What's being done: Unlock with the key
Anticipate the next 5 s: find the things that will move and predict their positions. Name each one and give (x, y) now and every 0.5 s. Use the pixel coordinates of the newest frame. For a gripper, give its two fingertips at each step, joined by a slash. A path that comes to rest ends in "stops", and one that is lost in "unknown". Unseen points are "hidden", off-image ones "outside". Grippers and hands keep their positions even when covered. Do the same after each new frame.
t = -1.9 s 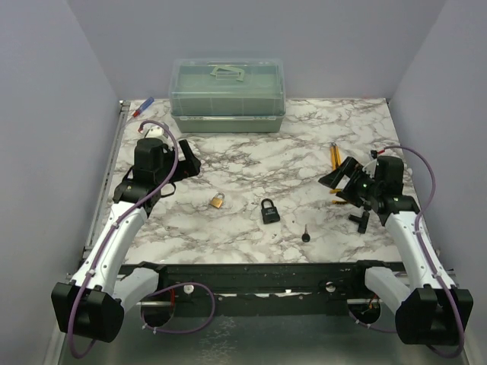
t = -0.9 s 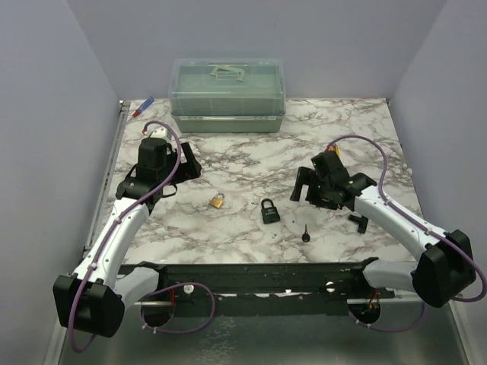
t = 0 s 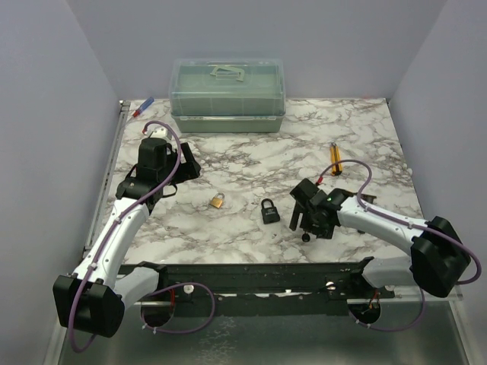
black-headed key: (306, 233) (306, 233) (306, 233) (305, 232) (293, 218) (286, 211) (283, 209) (280, 207) (279, 200) (276, 192) (274, 185)
robot's left gripper: (177, 171)/(199, 166) (178, 171)/(199, 166) (178, 171)/(199, 166) (182, 172)/(203, 167) (222, 180)/(239, 180) (261, 192)/(275, 191) (277, 195)/(285, 194) (285, 199)/(286, 199) (286, 196)/(286, 196) (278, 177)/(278, 177) (278, 170)/(278, 170)
robot's right gripper: (295, 228)/(318, 235) (301, 235)/(316, 240) (302, 235)/(310, 237) (303, 234)/(309, 236) (293, 221)/(299, 221) (282, 214)/(287, 213) (279, 214)/(284, 213) (279, 213)/(284, 212) (271, 210)/(293, 206) (270, 203)/(284, 201) (271, 195)/(276, 192)

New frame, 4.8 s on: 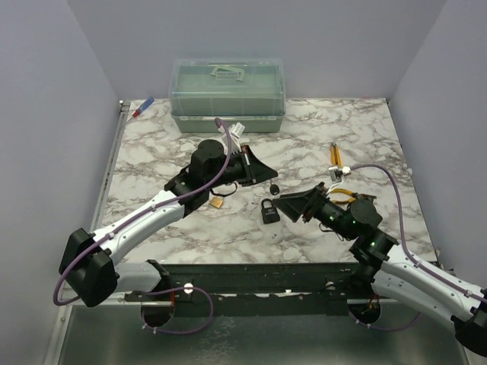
black-headed key: (274, 186) (274, 183) (274, 182) (274, 182) (274, 182) (274, 182) (286, 182) (303, 184) (321, 183) (333, 186) (339, 189)
robot's left gripper: (277, 173)/(277, 173) (278, 170)/(278, 170) (278, 170)/(278, 170) (278, 170)/(278, 170) (278, 169)/(278, 169) (274, 171)/(279, 170) (256, 179)/(273, 175) (251, 188)/(273, 184) (258, 198)/(281, 197) (261, 201)/(283, 200) (257, 211)/(279, 209)
robot's right gripper: (273, 199)/(280, 196) (271, 191)/(274, 188) (271, 189)/(273, 187) (272, 188)/(273, 187) (273, 187)/(274, 186) (274, 186)/(274, 186) (287, 187)/(287, 187) (303, 188)/(304, 188) (323, 186)/(323, 186) (335, 190)/(335, 190) (339, 193)/(339, 193)

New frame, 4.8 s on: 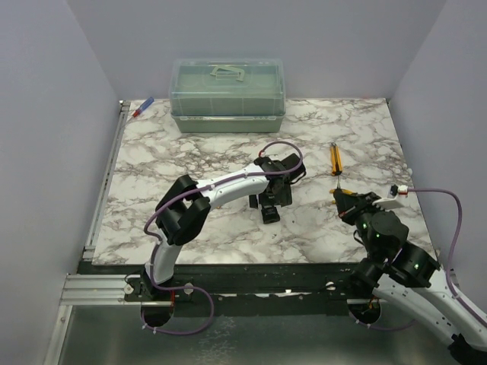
black-headed key: (338, 188) (341, 189) (340, 189) (333, 189) (325, 188) (293, 198) (269, 197) (261, 193) (257, 192) stops
black padlock: (270, 211) (270, 211) (266, 208) (257, 197) (247, 186) (240, 173) (247, 174) stops
robot's left gripper: (258, 207)/(281, 204) (257, 216)/(276, 213) (257, 212)/(271, 212) (230, 192)/(243, 197) (220, 185)/(231, 190) (230, 174)/(244, 175) (239, 177)/(254, 175) (243, 179)/(257, 174) stops
robot's right gripper: (337, 192)/(338, 192) (340, 194)/(340, 194) (341, 194)/(341, 194) (337, 192)/(337, 192) (326, 191)/(326, 191) (292, 202)/(293, 203) (270, 201)/(270, 202) (262, 196)/(262, 196) (257, 196)/(257, 196) stops

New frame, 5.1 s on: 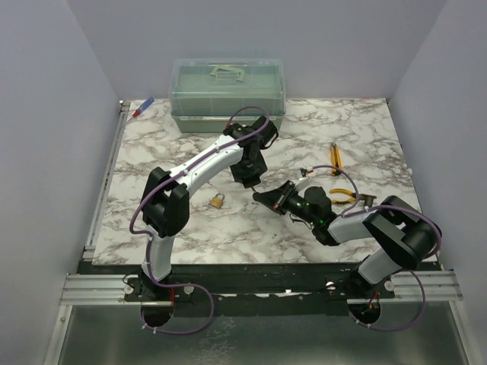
robot's left gripper: (243, 180)/(257, 175) (244, 180)/(258, 175) (244, 179)/(258, 172) (245, 178)/(258, 171) (244, 177)/(257, 169) (240, 172)/(253, 164) stops

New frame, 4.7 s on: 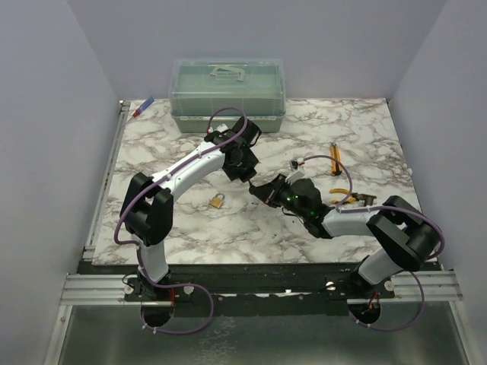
black-headed key: (251, 186) (255, 188) (256, 189) (252, 191) (244, 190) (238, 189) (237, 190) (237, 191) (238, 191) stops
black padlock: (243, 170) (245, 170) (244, 169) (230, 169) (217, 166) (216, 167) (221, 171) (227, 173) (230, 174) stops
robot's left gripper: (241, 176)/(253, 167) (243, 176)/(255, 167) (241, 175)/(254, 166) (218, 170)/(233, 166) (198, 173)/(211, 174) (200, 169)/(213, 169) (217, 178)/(231, 174) (225, 181)/(238, 175) stops
robot's right gripper: (252, 189)/(252, 189) (255, 191)/(255, 191) (256, 192)/(257, 192) (254, 194)/(255, 195) (242, 194)/(242, 194) (237, 194)/(237, 194) (236, 194)/(237, 194) (237, 195)/(237, 195) (241, 196)/(241, 196) (241, 194)/(241, 194) (242, 193)/(242, 193)

